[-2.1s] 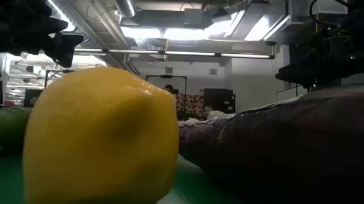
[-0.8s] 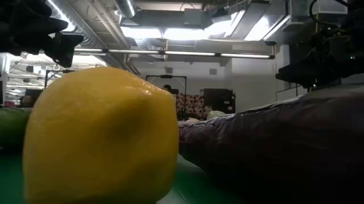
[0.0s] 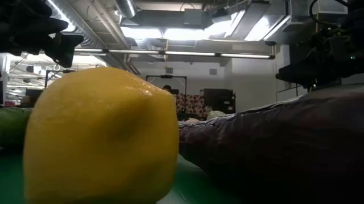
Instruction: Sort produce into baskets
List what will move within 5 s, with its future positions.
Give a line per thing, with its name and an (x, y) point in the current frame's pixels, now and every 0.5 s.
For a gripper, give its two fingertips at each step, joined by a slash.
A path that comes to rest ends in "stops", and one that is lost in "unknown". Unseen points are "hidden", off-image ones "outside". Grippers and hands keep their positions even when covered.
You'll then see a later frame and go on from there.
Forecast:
robot's left gripper: (81, 37)/(68, 26) (81, 37)/(68, 27) (81, 37)/(68, 27) (81, 30)/(68, 18) (87, 20)/(76, 10) (90, 21)/(83, 9) (95, 21)/(89, 9) (118, 27)/(115, 16) (129, 23)/(127, 13) (127, 35)/(126, 27) (127, 36)/(126, 28)
robot's right gripper: (278, 75)/(276, 80) (278, 75)/(275, 80) (278, 75)/(275, 80) (278, 73)/(276, 81) (276, 63)/(274, 71) (275, 14)/(271, 23) (250, 57)/(244, 58) (241, 46)/(220, 47) (233, 79)/(210, 73) (239, 110)/(209, 96) (240, 138)/(208, 124)

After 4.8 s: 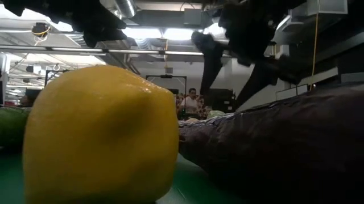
light green gourd: (220, 121) hidden hidden (282, 66) hidden hidden hidden hidden hidden hidden hidden
robot's left gripper: (127, 36)/(126, 27) (127, 36)/(126, 28) (126, 39)/(125, 31) (126, 39)/(125, 31) (124, 42)/(123, 34) (125, 42)/(124, 34) (123, 44)/(122, 36) (78, 64)/(63, 54) (47, 105)/(19, 101) (16, 126)/outside (30, 130)/(13, 128)
robot's right gripper: (233, 113)/(203, 99) (239, 149)/(210, 136) (222, 122)/(209, 115) (266, 71)/(266, 68) (310, 102)/(317, 95) (326, 119)/(333, 110) (289, 88)/(300, 86) (227, 8)/(227, 31) (230, 33)/(231, 50) (228, 46)/(229, 61) (228, 47)/(229, 61)

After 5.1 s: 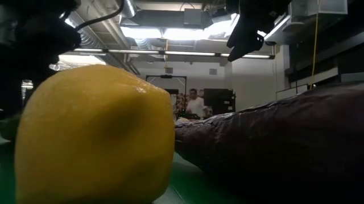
green cucumber: (26, 127) hidden (163, 32) hidden hidden (182, 2) (182, 2) (190, 4) (235, 21) (299, 56) (315, 74)
robot's left gripper: (38, 129)/(25, 127) (83, 106)/(76, 105) (146, 36)/(143, 34) outside outside outside outside outside (172, 25)/(173, 19) (170, 31)/(172, 21) (170, 34)/(172, 24)
robot's right gripper: (228, 47)/(229, 61) (224, 43)/(225, 57) outside/(207, 14) outside outside outside outside outside (227, 6)/(227, 11) (291, 56)/(298, 59) (310, 91)/(319, 91)

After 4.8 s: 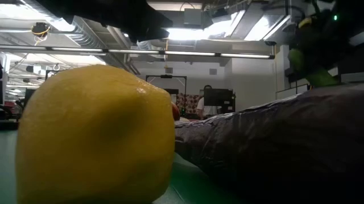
robot's left gripper: (170, 34)/(172, 24) (170, 34)/(172, 24) (167, 42)/(169, 33) (164, 50)/(166, 41) stops
robot's right gripper: (302, 78)/(311, 79) (310, 98)/(321, 97) (259, 43)/(268, 55) (249, 101)/(264, 105) (242, 120)/(262, 126) (250, 135)/(263, 137) (237, 101)/(245, 103) (309, 2)/(307, 19) outside outside outside

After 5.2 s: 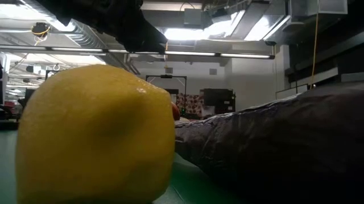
wrinkled purple sweet potato: (286, 143) (286, 143) (286, 143) (286, 143) (286, 143) (286, 143) (288, 143) (293, 142) (297, 147) (301, 81) hidden
robot's left gripper: (165, 49)/(166, 41) (165, 49)/(166, 41) (165, 49)/(166, 41) (164, 49)/(167, 40) (160, 59)/(162, 50) (158, 62)/(160, 54) stops
robot's right gripper: outside outside outside (262, 47)/(265, 70) (205, 76)/(220, 105) (193, 111)/(215, 129) (184, 113)/(207, 131) (190, 140)/(211, 152) (210, 150)/(213, 153) (212, 91)/(214, 94) outside

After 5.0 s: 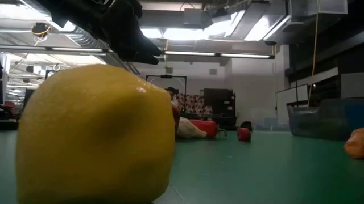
robot's left gripper: (158, 62)/(160, 54) (158, 62)/(160, 54) (158, 62)/(160, 54) (158, 61)/(160, 54) (158, 62)/(160, 54) (158, 62)/(160, 54) (158, 61)/(160, 54) (158, 62)/(160, 54) (158, 61)/(160, 54) (121, 34)/(82, 7) outside

